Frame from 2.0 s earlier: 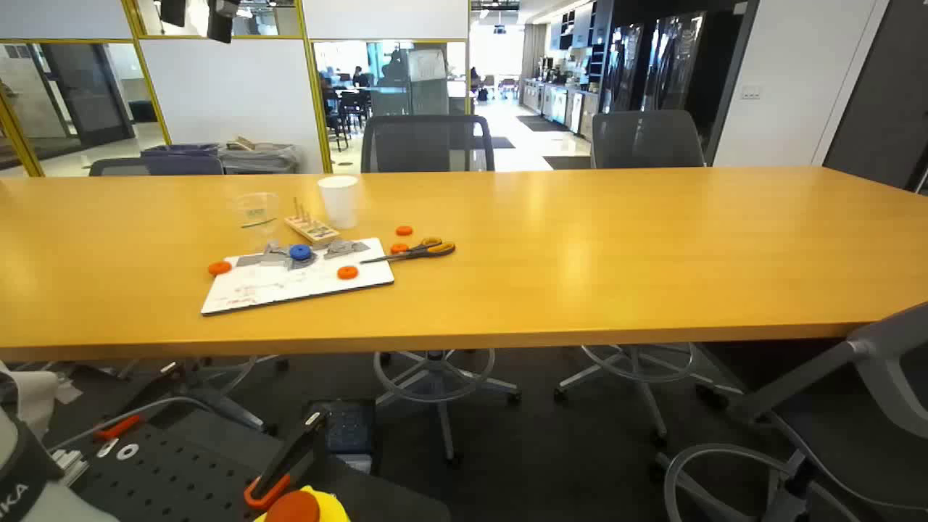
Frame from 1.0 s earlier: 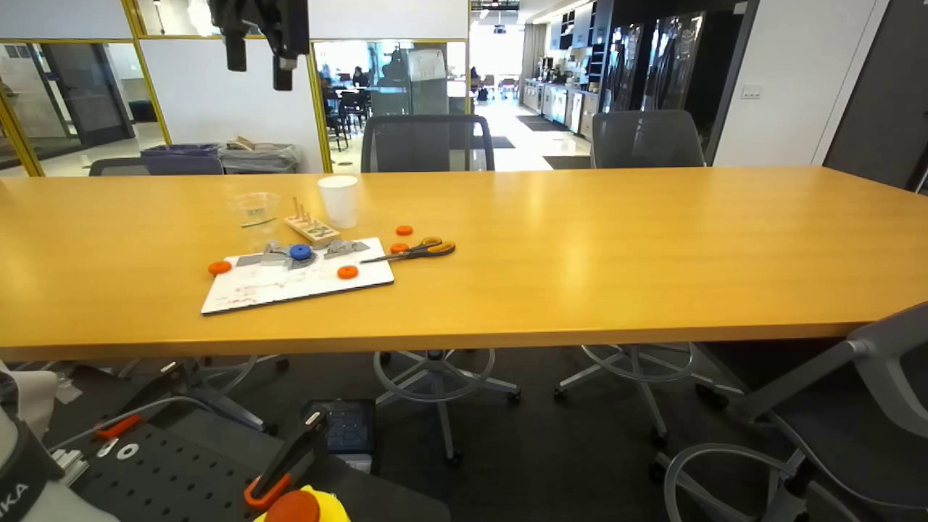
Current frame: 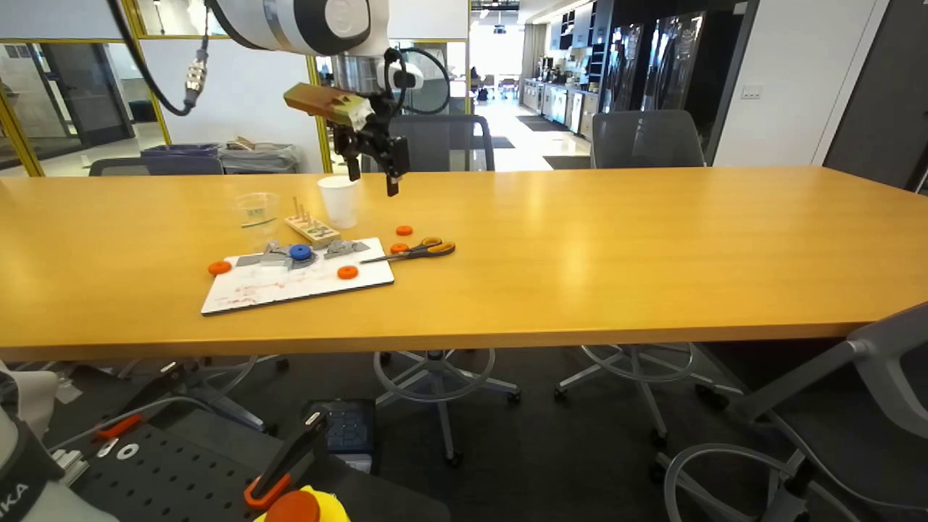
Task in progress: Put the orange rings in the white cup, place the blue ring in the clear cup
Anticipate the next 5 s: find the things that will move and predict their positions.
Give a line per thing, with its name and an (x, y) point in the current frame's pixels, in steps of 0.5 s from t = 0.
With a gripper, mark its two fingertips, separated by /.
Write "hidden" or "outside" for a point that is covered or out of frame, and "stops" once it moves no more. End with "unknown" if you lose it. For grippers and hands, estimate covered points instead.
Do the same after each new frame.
orange ring: (405, 231) (405, 231) (405, 231) (405, 231) (405, 231) (405, 231) (405, 231) (410, 232) (413, 229) (400, 195) (368, 167)
gripper: (393, 195)/(357, 182) (417, 206)/(382, 196) (428, 218)/(393, 211) (432, 229)/(398, 222) (434, 232)/(400, 225) (432, 234)/(399, 227) (431, 234)/(398, 227) (425, 235)/(405, 231) (423, 230)/(408, 227) (411, 197)/(397, 195) (381, 168)/(367, 166)

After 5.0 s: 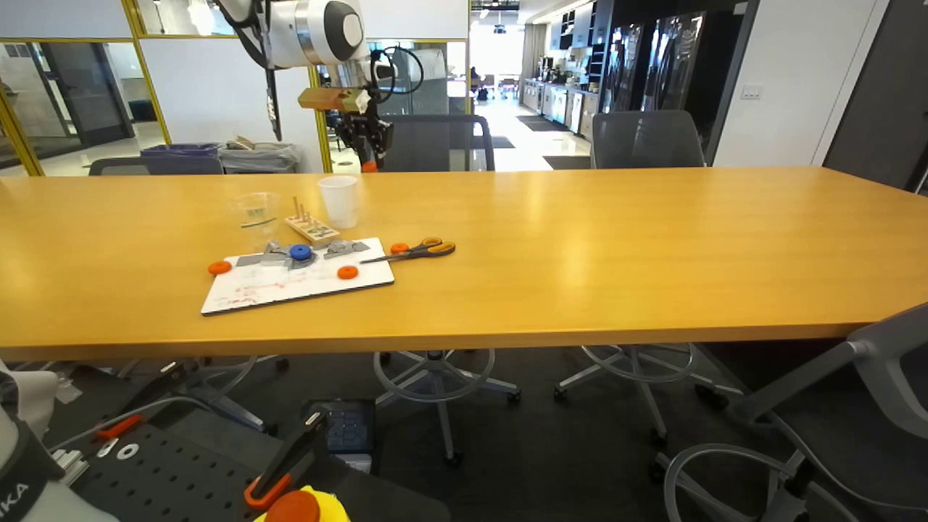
orange ring: (368, 167) (345, 169) hidden hidden hidden hidden hidden hidden hidden hidden hidden
gripper: (381, 168)/(367, 166) (357, 170)/(343, 168) (351, 180)/(337, 177) (363, 180)/(335, 174) (382, 175)/(352, 174) (380, 183)/(356, 178) (371, 203)/(361, 192) (382, 231)/(382, 216) (398, 242)/(400, 227) (399, 243)/(403, 228) (398, 251)/(403, 236)

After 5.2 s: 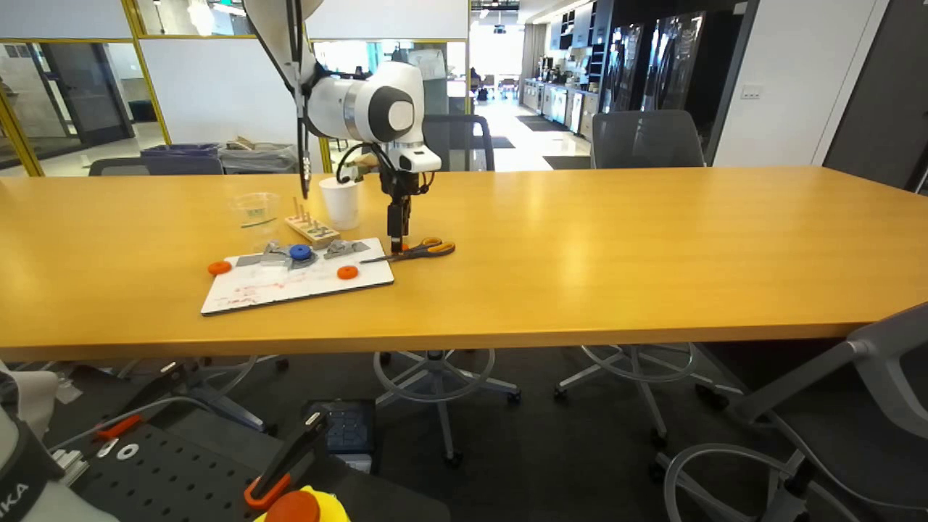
orange ring: (400, 248) (400, 248) (400, 246) (399, 241) (399, 234) (386, 211) (359, 175) (345, 169) hidden hidden hidden
gripper: (398, 252)/(403, 236) (401, 254)/(406, 238) (404, 252)/(408, 239) (406, 247)/(408, 241) (407, 244)/(409, 237) (398, 218)/(400, 211) (367, 178)/(367, 171) (351, 172)/(351, 164) (351, 177)/(351, 169) (351, 178)/(350, 160) (359, 171)/(349, 157)

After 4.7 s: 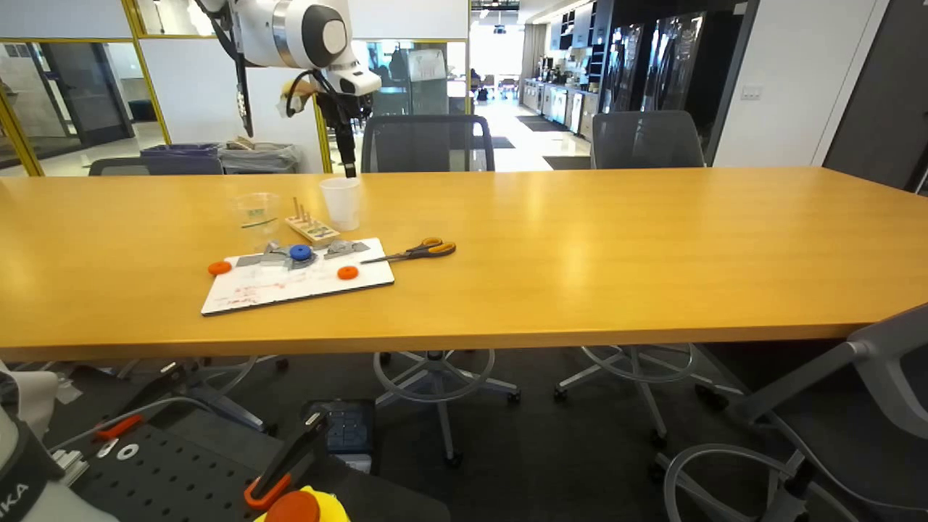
orange ring: (348, 273) (348, 273) (348, 273) (348, 273) (348, 273) (348, 273) (348, 273) (348, 271) (351, 273) (335, 223) (322, 180)
gripper: (352, 177)/(349, 160) (364, 174)/(348, 160) (370, 227)/(338, 213) (367, 267)/(331, 255) (374, 278)/(338, 266) (374, 276)/(338, 264) (373, 279)/(336, 267) (369, 278)/(342, 269) (362, 275)/(345, 269) (346, 226)/(330, 223) (332, 181)/(316, 178)

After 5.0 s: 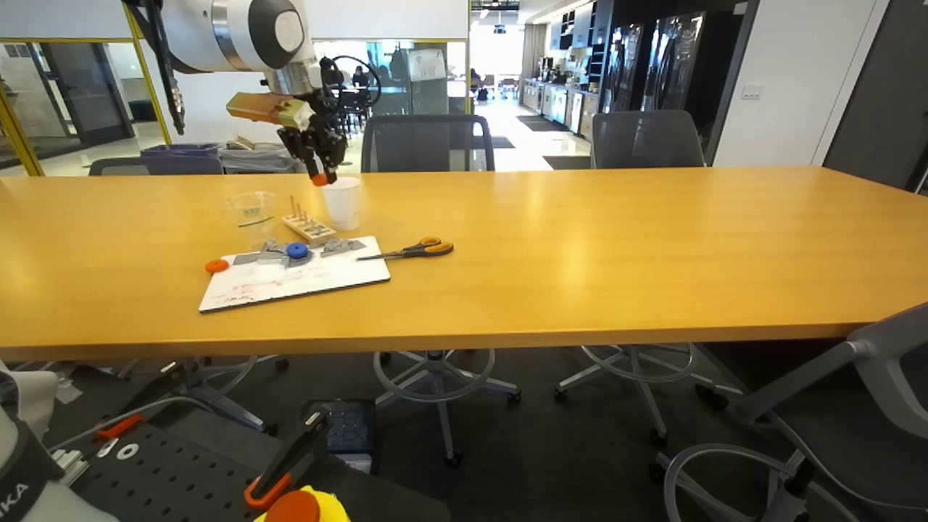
orange ring: (322, 180) (333, 170) (339, 173) hidden hidden hidden hidden hidden hidden hidden hidden
gripper: (332, 181)/(316, 178) (343, 171)/(328, 168) (350, 176)/(335, 173) (353, 180)/(330, 175) (352, 172)/(318, 165) (327, 170)/(290, 164) (291, 198)/(250, 193) (270, 228)/(229, 220) (261, 245)/(221, 235) (244, 256)/(203, 246) (233, 267)/(189, 260)

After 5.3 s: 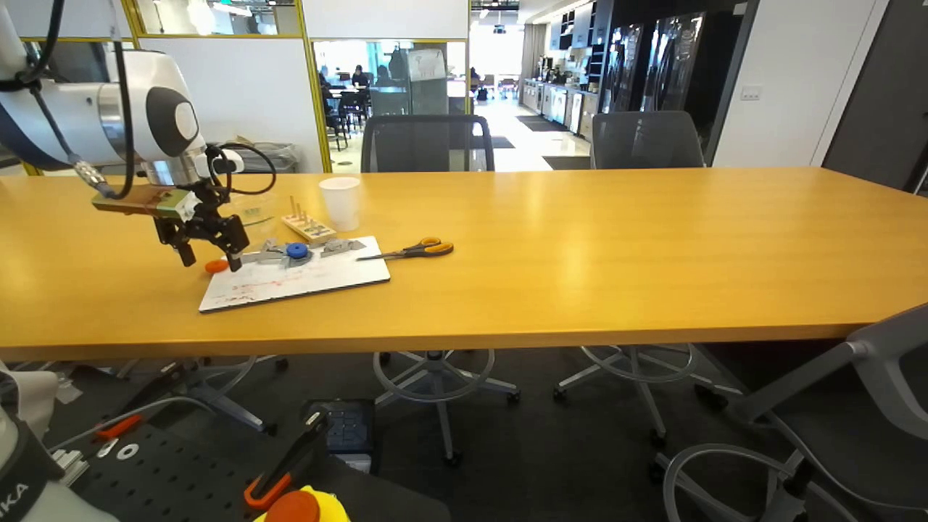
orange ring: (216, 267) (216, 267) (217, 266) (221, 262) (234, 253) (258, 212) (282, 171) (311, 156) (328, 170) (338, 177) hidden
gripper: (235, 268)/(192, 264) (236, 268)/(194, 265) (233, 269)/(198, 266) (232, 267)/(212, 266) (245, 256)/(228, 258) (268, 213)/(253, 217) (294, 167)/(280, 169) (321, 160)/(306, 159) (336, 174)/(321, 173) (348, 180)/(330, 178) (357, 172)/(325, 170)

